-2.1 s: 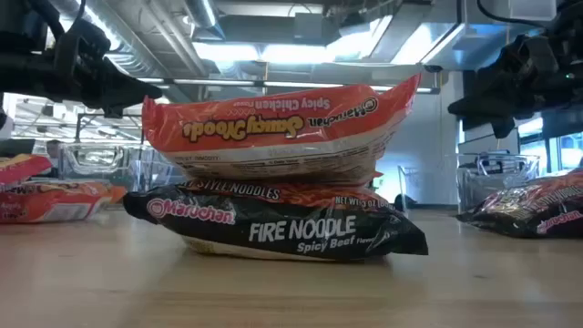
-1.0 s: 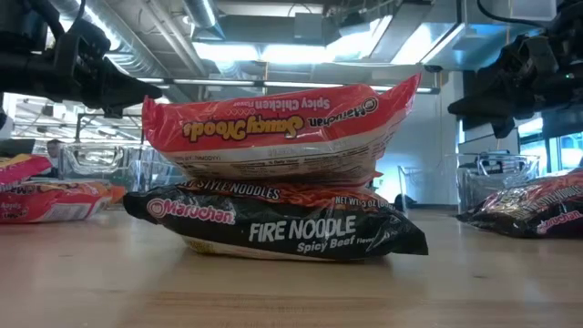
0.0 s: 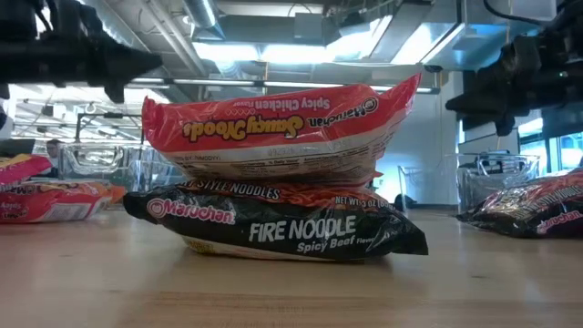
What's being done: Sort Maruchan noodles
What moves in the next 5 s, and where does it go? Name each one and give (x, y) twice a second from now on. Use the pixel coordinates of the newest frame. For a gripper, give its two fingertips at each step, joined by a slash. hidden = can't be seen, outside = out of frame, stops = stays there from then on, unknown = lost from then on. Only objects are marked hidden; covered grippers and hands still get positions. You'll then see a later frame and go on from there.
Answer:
red and yellow ramen packet: hidden hidden hidden hidden hidden hidden hidden hidden (357, 198) (353, 187) (343, 156)
robot's left gripper: (162, 57)/(162, 57) (171, 40)/(170, 40) (202, 58)/(202, 57) (210, 75)/(210, 75) (224, 77)/(224, 76) (251, 116)/(251, 115) (261, 180)/(261, 180) (289, 198)/(289, 198) (303, 184)/(303, 184) (302, 172)/(302, 172) (276, 139)/(276, 139)
robot's right gripper: (445, 103)/(445, 103) (424, 76)/(424, 76) (378, 98)/(378, 98) (360, 126)/(359, 145) (363, 157)/(361, 181) (359, 182)/(360, 203) (349, 189)/(352, 212) (342, 178)/(343, 203) (341, 164)/(337, 188) (342, 169)/(339, 177) (340, 122)/(336, 130)

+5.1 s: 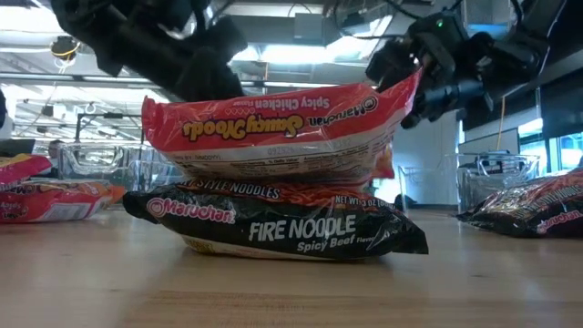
red and yellow ramen packet: (341, 149) (317, 106) (311, 102) (304, 89) (294, 69) (285, 64) (281, 65) (280, 69) stops
robot's left gripper: (276, 124)/(276, 124) (284, 72)/(284, 71) (277, 81)/(281, 69) (277, 93)/(284, 71) (279, 87)/(286, 66) (282, 80)/(285, 68) (278, 91)/(281, 83) (278, 91)/(280, 87) (277, 91)/(280, 87) (276, 93)/(279, 89) (273, 91)/(277, 83)
robot's right gripper: (339, 110)/(335, 119) (328, 92)/(326, 97) (327, 89)/(325, 93) (317, 73)/(316, 77) (295, 50)/(294, 57) (287, 52)/(286, 58) (305, 46)/(304, 64) (291, 43)/(291, 61) (285, 72)/(285, 89) (276, 75)/(275, 88) (276, 78)/(276, 83)

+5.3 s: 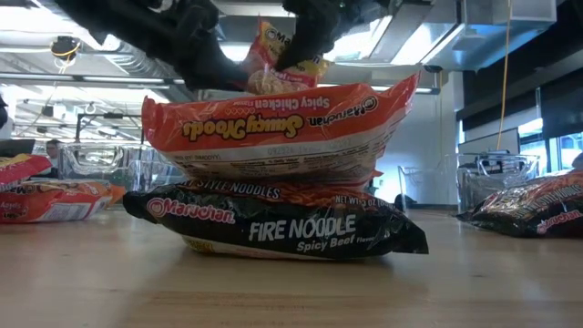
red and yellow ramen packet: (282, 67) (282, 88) hidden hidden hidden hidden hidden hidden hidden hidden hidden
robot's left gripper: (244, 88)/(246, 81) (230, 111)/(230, 103) (230, 112)/(230, 104) (232, 107)/(233, 98) (235, 100)/(235, 91) (235, 101)/(235, 91) (235, 101)/(235, 92) (235, 101)/(235, 92) (235, 101)/(235, 92) (232, 97)/(231, 85) (229, 91)/(226, 78)
robot's right gripper: (278, 70)/(278, 73) (281, 91)/(283, 91) (282, 132)/(284, 132) (281, 162)/(282, 162) (281, 177)/(281, 176) (278, 178)/(280, 177) (278, 176)/(281, 174) (280, 170)/(284, 168) (283, 136)/(285, 136) (305, 108)/(306, 116) (319, 60)/(317, 73)

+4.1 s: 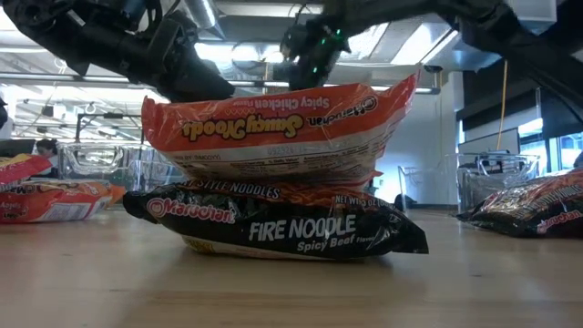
robot's left gripper: (234, 101)/(235, 91) (231, 95)/(229, 82) (228, 90)/(226, 77) (228, 89)/(226, 76) (228, 89)/(226, 75) (228, 87)/(225, 73) stops
robot's right gripper: (286, 126)/(289, 129) (307, 103)/(308, 111) (325, 43)/(321, 58) (386, 36)/(379, 55) (566, 88)/(564, 118) outside outside outside outside outside (506, 57)/(503, 65)

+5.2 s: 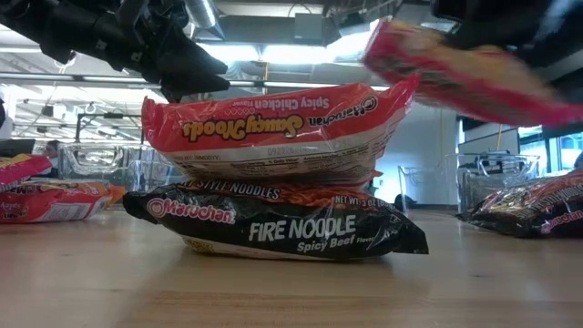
red and yellow ramen packet: (468, 77) (370, 90) (312, 101) hidden hidden hidden hidden hidden hidden hidden hidden
robot's left gripper: (230, 85)/(228, 71) (234, 91)/(234, 82) (229, 98)/(230, 89) (194, 104)/(195, 97) (194, 106)/(196, 100) (195, 104)/(197, 98) (195, 104)/(197, 98) (195, 104)/(197, 98) (195, 105)/(197, 98) (201, 98)/(200, 84) (165, 96)/(149, 71)
robot's right gripper: (429, 52)/(427, 58) (348, 73)/(348, 75) (313, 94)/(314, 94) (284, 106)/(285, 106) (283, 145)/(284, 145) (281, 163)/(282, 163) (280, 167)/(282, 166) (282, 155)/(285, 154) (302, 110)/(304, 114) (318, 131)/(318, 135) (318, 138)/(316, 147)

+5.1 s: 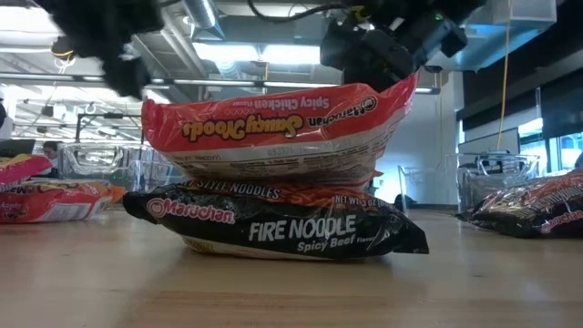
red and yellow ramen packet: (15, 169) (14, 170) (14, 171) (15, 176) (22, 180) (53, 173) (120, 154) (181, 136) (207, 122) (227, 113) (278, 108)
orange Saucy Noods packet: (47, 201) (47, 201) (46, 201) (44, 201) (51, 201) (59, 200) stops
robot's left gripper: (133, 102)/(114, 76) (4, 153)/outside outside outside outside (59, 138)/(59, 138) (141, 127)/(141, 127) (184, 111)/(184, 111) (207, 93)/(207, 93) (222, 81)/(220, 72) (221, 85)/(223, 79)
robot's right gripper: (316, 140)/(316, 147) (306, 127)/(307, 135) (304, 125)/(305, 133) (305, 125)/(306, 133) (304, 125)/(305, 134) (297, 115)/(302, 130) (257, 86)/(272, 119) (215, 94)/(235, 131) (214, 114)/(230, 138) (228, 124)/(234, 132) (301, 111)/(303, 116)

